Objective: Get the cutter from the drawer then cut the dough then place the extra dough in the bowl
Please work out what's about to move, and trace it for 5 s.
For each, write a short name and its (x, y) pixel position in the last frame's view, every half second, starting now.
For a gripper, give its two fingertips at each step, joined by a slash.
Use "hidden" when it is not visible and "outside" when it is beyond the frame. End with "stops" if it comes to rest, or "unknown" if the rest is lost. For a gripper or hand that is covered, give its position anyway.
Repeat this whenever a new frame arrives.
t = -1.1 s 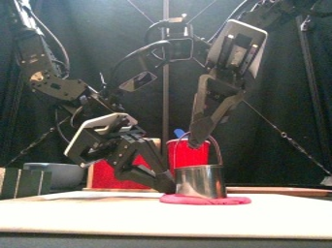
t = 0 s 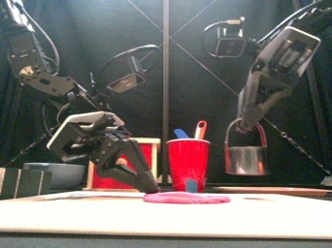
metal round cutter with handle: (246, 152) (271, 177) stops
pink dough: (186, 198) (176, 197) (176, 197) (176, 197) (176, 197) (175, 197) (175, 198) (175, 198) (169, 188) (160, 172) (151, 150)
robot's left gripper: (145, 178)/(138, 184) (137, 169)/(129, 172) (140, 154)/(134, 156) (148, 142)/(140, 144) (159, 164)/(145, 167) (166, 169)/(154, 173) (159, 175)/(145, 179) (162, 181)/(148, 185) (160, 183)/(147, 187) (158, 185)/(147, 189) (151, 133)/(140, 132)
robot's right gripper: (236, 108)/(231, 115) (265, 136)/(257, 143) (268, 134)/(253, 146) (260, 129)/(247, 143) (258, 128)/(245, 142) (257, 127)/(244, 141) (259, 130)/(246, 143) (260, 131)/(246, 144) (260, 131)/(246, 144) (260, 131)/(247, 145) (262, 133)/(248, 146)

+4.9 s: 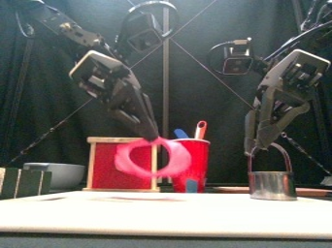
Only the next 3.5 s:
pink dough: (153, 158) (141, 109) (103, 91) (72, 119) (63, 146) (62, 159) hidden hidden
robot's left gripper: (153, 146)/(142, 145) (140, 99)/(133, 97) (107, 85)/(103, 84) (79, 97)/(75, 96) (63, 128)/(58, 130) (63, 137)/(59, 138) (67, 134)/(65, 133) (92, 96)/(87, 93)
robot's right gripper: (262, 133)/(248, 146) (264, 137)/(250, 149) (267, 144)/(252, 155) (270, 148)/(255, 159) (273, 151)/(258, 161) (271, 148)/(258, 160) (266, 143)/(252, 155) (222, 91)/(213, 110)

